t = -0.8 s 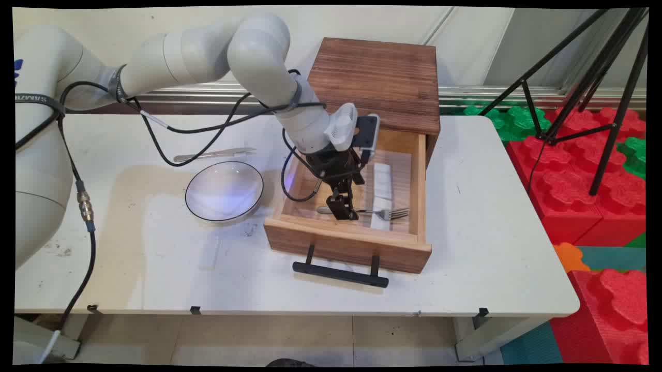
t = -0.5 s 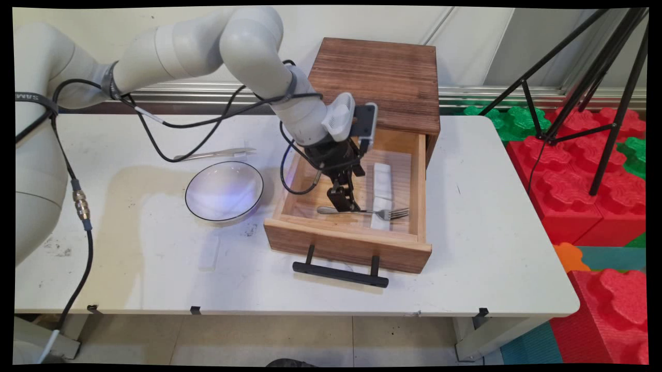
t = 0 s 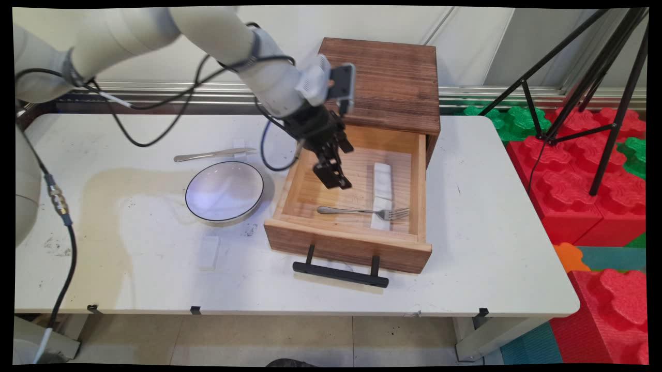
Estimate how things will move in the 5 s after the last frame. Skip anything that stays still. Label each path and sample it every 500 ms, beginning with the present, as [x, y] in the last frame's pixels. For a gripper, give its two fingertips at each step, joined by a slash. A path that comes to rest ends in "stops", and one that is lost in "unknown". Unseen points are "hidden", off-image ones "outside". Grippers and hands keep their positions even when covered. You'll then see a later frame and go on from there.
black robot gripper: [342, 187]/[344, 159] [301, 161]/[301, 126] [262, 143]/[260, 106] [237, 130]/[233, 95] [225, 127]/[222, 95] [217, 134]/[215, 104] [212, 143]/[211, 115] [212, 152]/[212, 126] [214, 157]/[213, 133] [216, 160]/[215, 140] [217, 158]/[216, 148]

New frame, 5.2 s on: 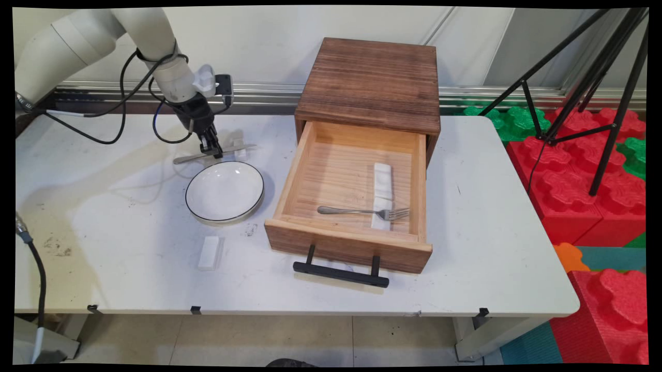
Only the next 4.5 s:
silver table knife: [214, 154] [215, 145] [220, 118] [245, 96] [284, 88] [328, 102] [360, 119] [373, 137] [373, 152] [367, 164]
black robot gripper: [217, 157]/[216, 151] [218, 148]/[217, 141] [223, 120]/[222, 114] [248, 98]/[246, 92] [286, 92]/[284, 85] [328, 107]/[327, 99] [359, 124]/[357, 116] [372, 142]/[371, 135] [371, 158]/[370, 150] [366, 169]/[365, 162]

